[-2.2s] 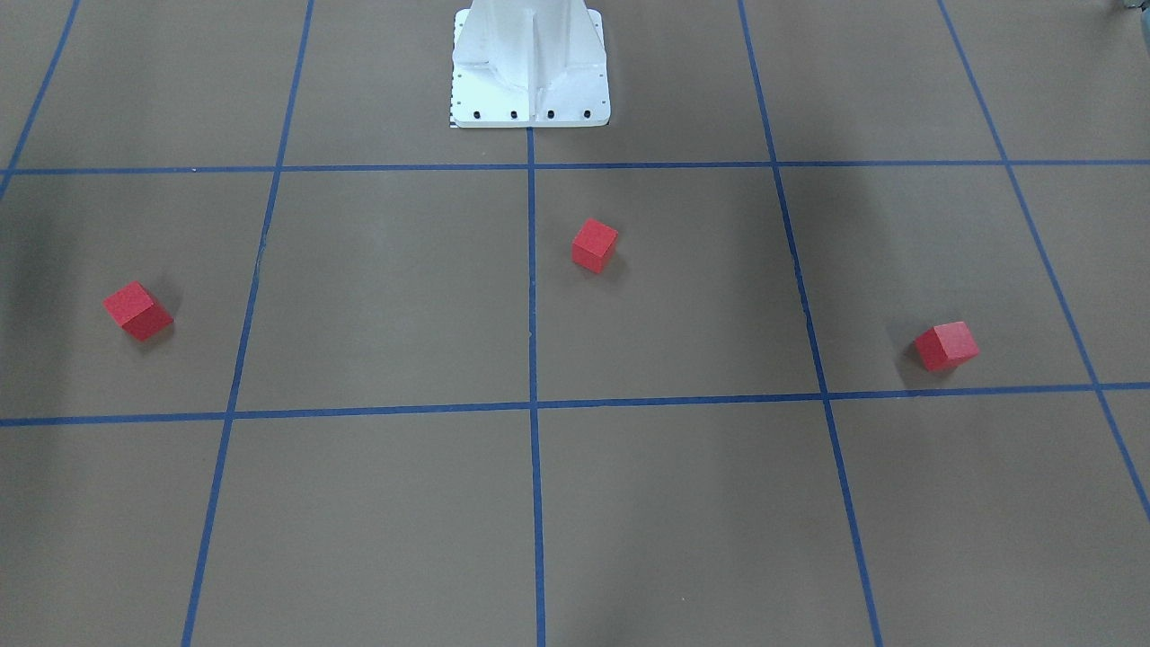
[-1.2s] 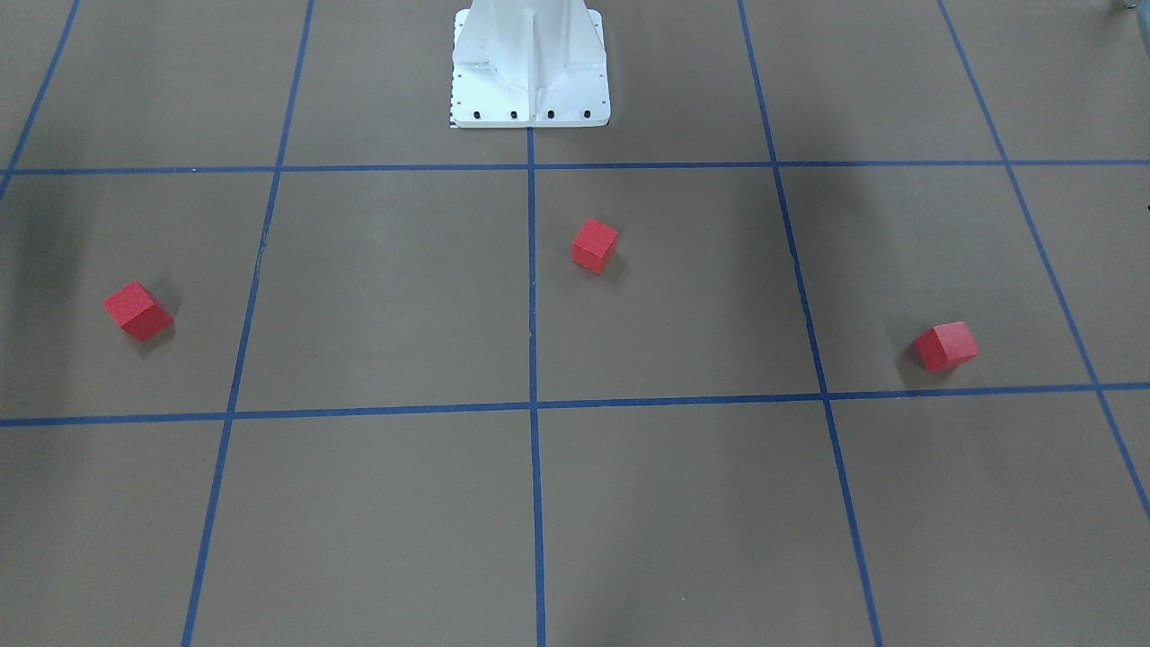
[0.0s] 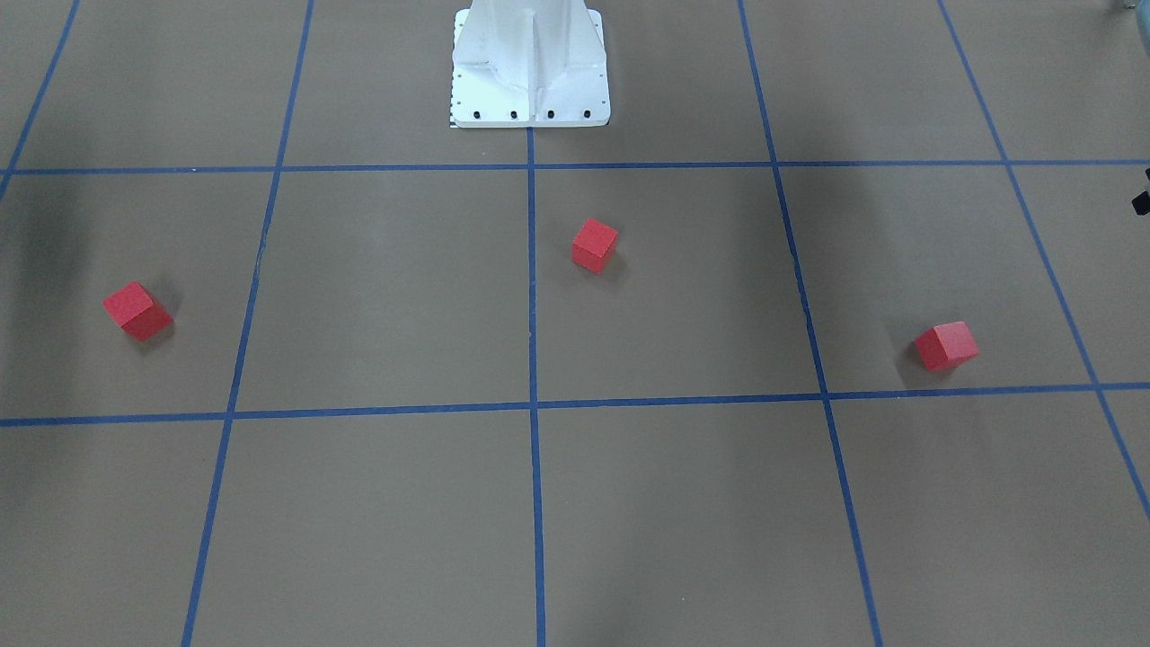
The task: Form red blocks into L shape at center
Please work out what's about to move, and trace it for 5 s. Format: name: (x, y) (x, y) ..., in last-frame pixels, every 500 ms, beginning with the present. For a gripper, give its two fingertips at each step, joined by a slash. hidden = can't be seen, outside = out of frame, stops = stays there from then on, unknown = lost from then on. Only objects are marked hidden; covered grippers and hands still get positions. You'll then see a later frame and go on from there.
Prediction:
red cube: (138, 311) (138, 311) (138, 311) (138, 311) (138, 311) (138, 311) (140, 311) (142, 312) (145, 313) (231, 300) (345, 282)
robot's right gripper: outside outside (48, 277)/outside (113, 283)/(41, 313) (139, 285)/(69, 316) (154, 288)/(90, 319) (150, 290)/(91, 324) (149, 294)/(96, 327) (151, 299)/(116, 321) (202, 299)/(163, 317) (360, 283)/(322, 294)

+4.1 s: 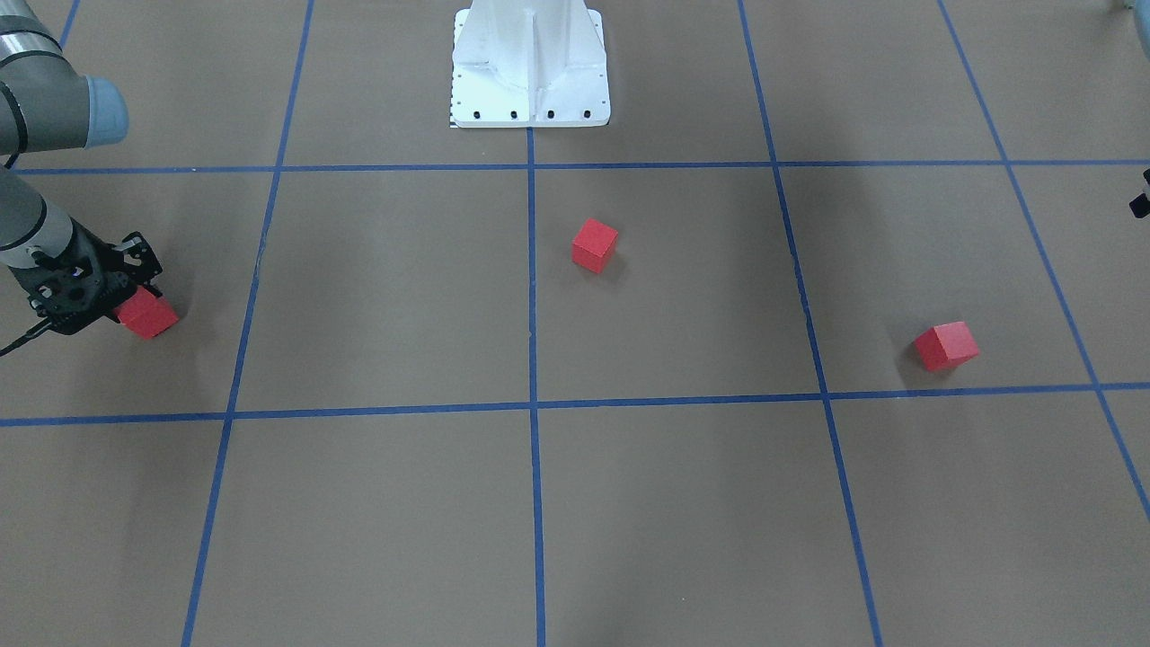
red cube: (146, 313) (260, 295) (374, 277) (472, 262) (516, 255) (527, 252) stops
robot's left gripper: outside/(1137, 213) outside/(1137, 211) outside/(1134, 210) outside/(1131, 209) outside/(1132, 211) outside/(1132, 211) outside/(1132, 211) outside/(1108, 214) (1016, 238)/(964, 244) (803, 237)/(765, 267) (668, 202)/(642, 244)
robot's right gripper: (156, 297)/(122, 319) (230, 300)/(191, 316) (402, 273)/(365, 283) (494, 254)/(457, 259) (532, 249)/(497, 251) (543, 247)/(508, 248) (548, 246)/(514, 248) (558, 241)/(505, 245) (514, 236)/(450, 242) (367, 255)/(296, 267) (313, 266)/(241, 279)

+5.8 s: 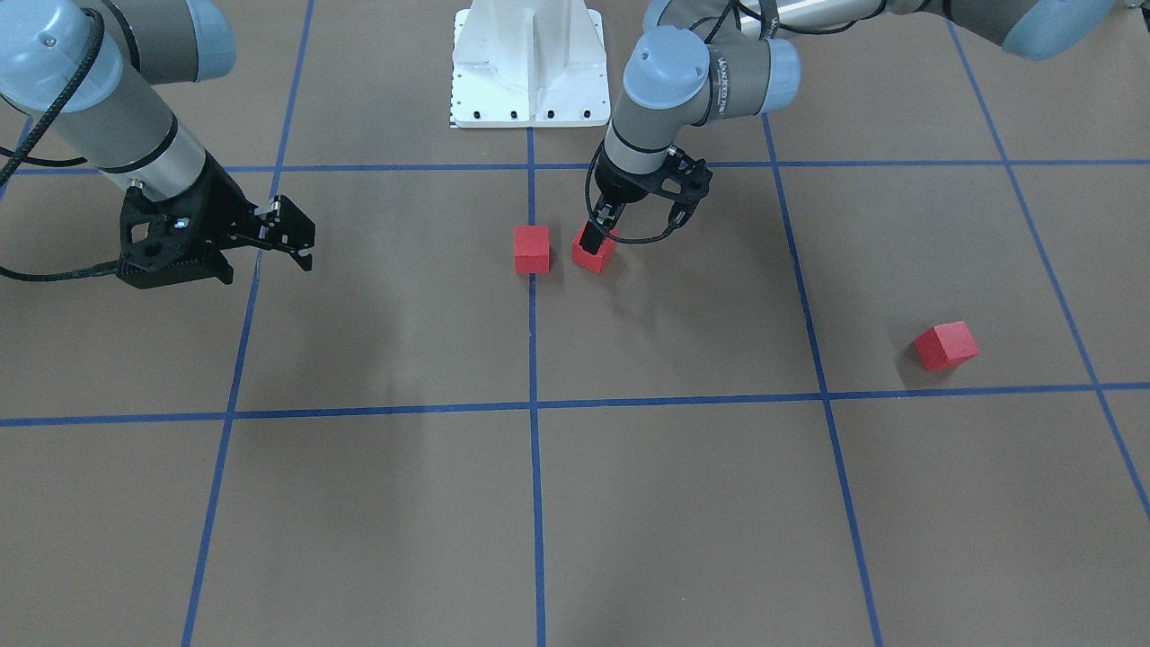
red cube: (595, 244) (594, 246) (593, 247) (595, 253) (598, 262) (592, 272) (564, 284) (545, 288) (537, 279) stops
robot's left gripper: (616, 208)/(590, 250) (610, 208)/(583, 248) (612, 215)/(585, 256) (611, 224)/(584, 263) (605, 240)/(588, 264) (620, 265)/(595, 284) (572, 293)/(537, 303) (561, 287)/(525, 289) (554, 278)/(518, 277) stops

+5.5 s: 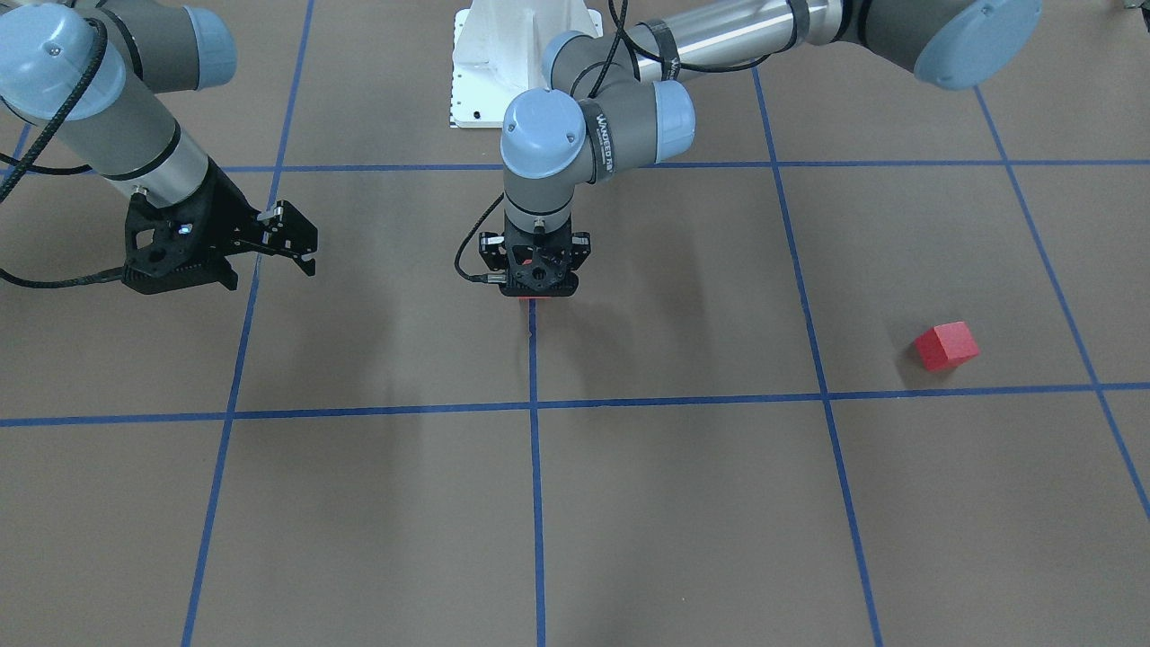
red cube: (945, 347) (945, 347) (945, 347) (945, 347) (945, 347) (945, 347) (945, 347) (944, 348) (943, 349) (906, 350) (825, 334)
robot's left gripper: (551, 277)/(515, 277) (559, 275)/(508, 274) (627, 267)/(563, 264) (869, 269)/(803, 264) (991, 292)/(928, 299) (1004, 333)/(947, 346) (993, 346)/(940, 359) (978, 346)/(924, 358) (964, 350)/(930, 358) (942, 351)/(911, 362) (826, 314)/(812, 344)

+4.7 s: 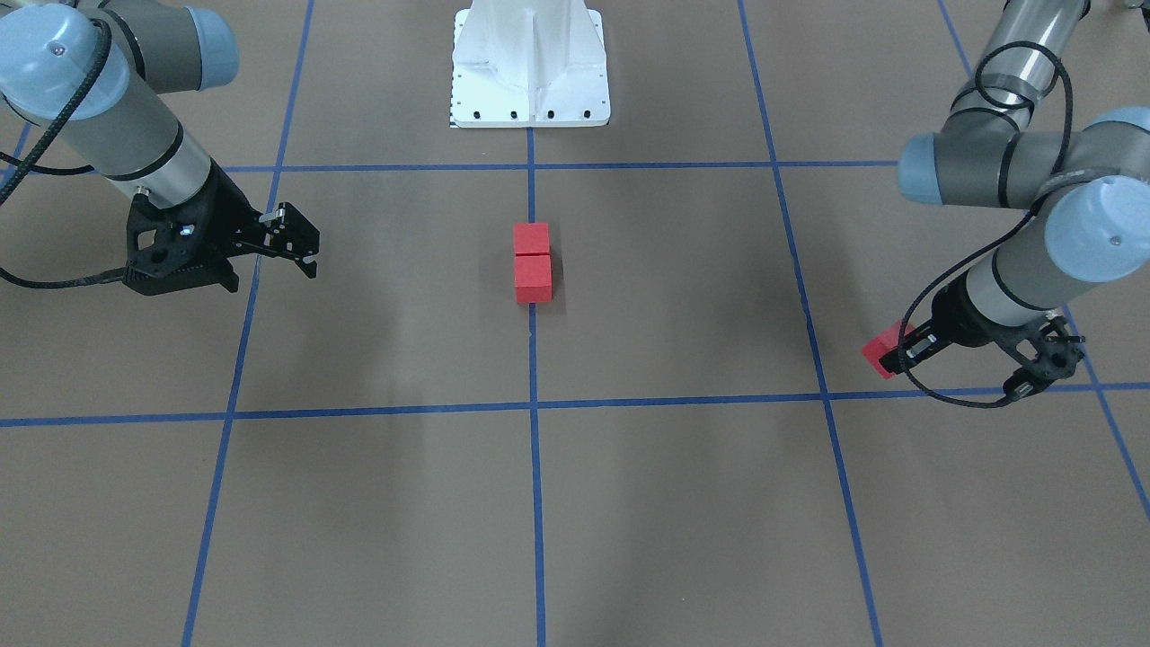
red cube: (893, 350) (787, 325) (681, 300) (599, 280) (587, 277) (576, 274) stops
robot's left gripper: (912, 345)/(885, 364) (777, 301)/(770, 334) (665, 275)/(670, 309) (597, 261)/(603, 294) (580, 253)/(586, 285) (579, 254)/(584, 286) stops
robot's right gripper: (312, 274)/(240, 288) (311, 275)/(239, 288) (303, 279)/(230, 291) (292, 283)/(219, 293) stops

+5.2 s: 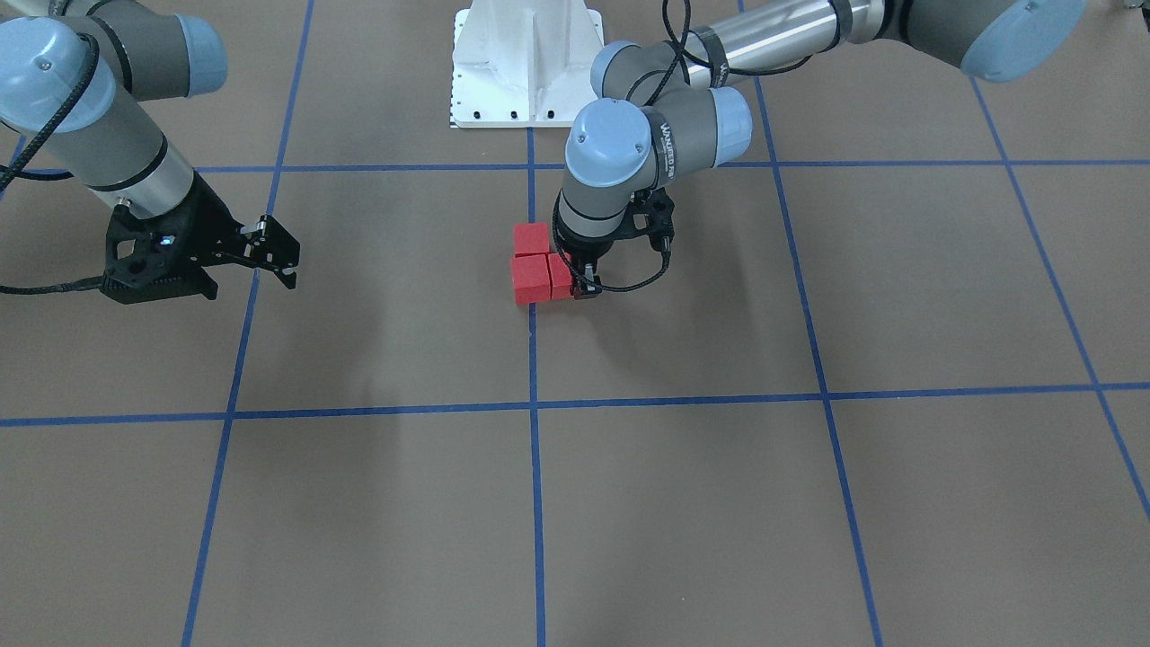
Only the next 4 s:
robot's left gripper: (572, 259)/(577, 290) (570, 242)/(578, 297) (633, 210)/(617, 260) (844, 211)/(796, 237) (1067, 242)/(1002, 248) outside/(1083, 246) outside/(1098, 243) stops
robot's right gripper: (291, 285)/(218, 295) (290, 286)/(217, 296) (241, 311)/(164, 320) (78, 355)/outside outside outside outside stops

